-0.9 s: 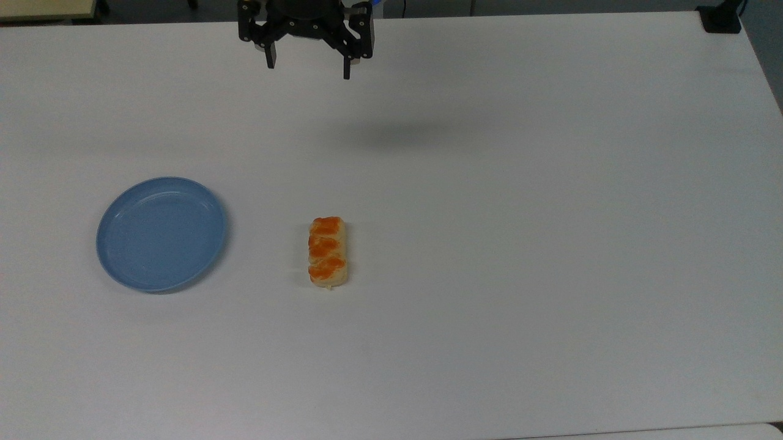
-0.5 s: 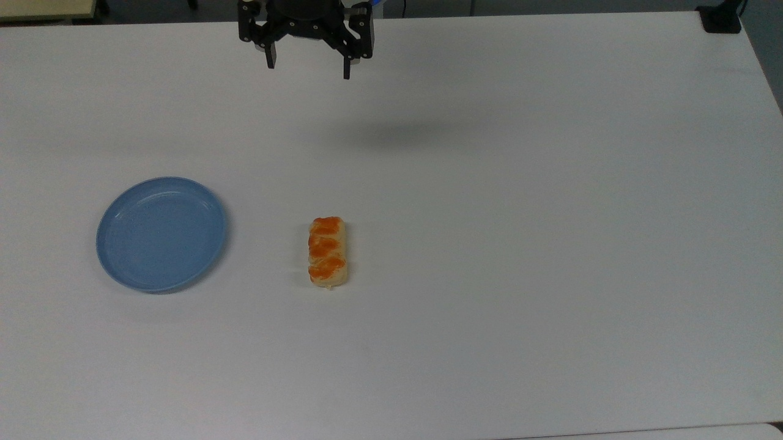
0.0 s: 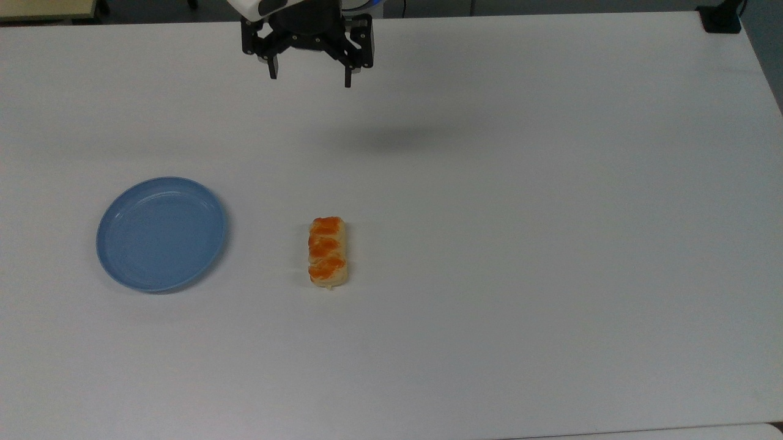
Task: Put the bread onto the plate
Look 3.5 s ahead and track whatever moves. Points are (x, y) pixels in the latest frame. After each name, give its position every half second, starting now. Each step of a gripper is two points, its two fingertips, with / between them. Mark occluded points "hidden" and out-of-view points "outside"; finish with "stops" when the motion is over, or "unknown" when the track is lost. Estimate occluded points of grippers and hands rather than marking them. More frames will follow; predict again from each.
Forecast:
golden bread roll: (328, 252) (328, 252) (327, 252) (308, 250) (251, 243) (178, 237) (170, 239) (171, 240)
gripper: (277, 74)/(344, 81) (282, 193)/(343, 198) (295, 246)/(350, 249) (310, 261)/(336, 262) (237, 248)/(264, 250) (151, 238)/(182, 238) (142, 242)/(198, 243) (142, 226)/(207, 229)

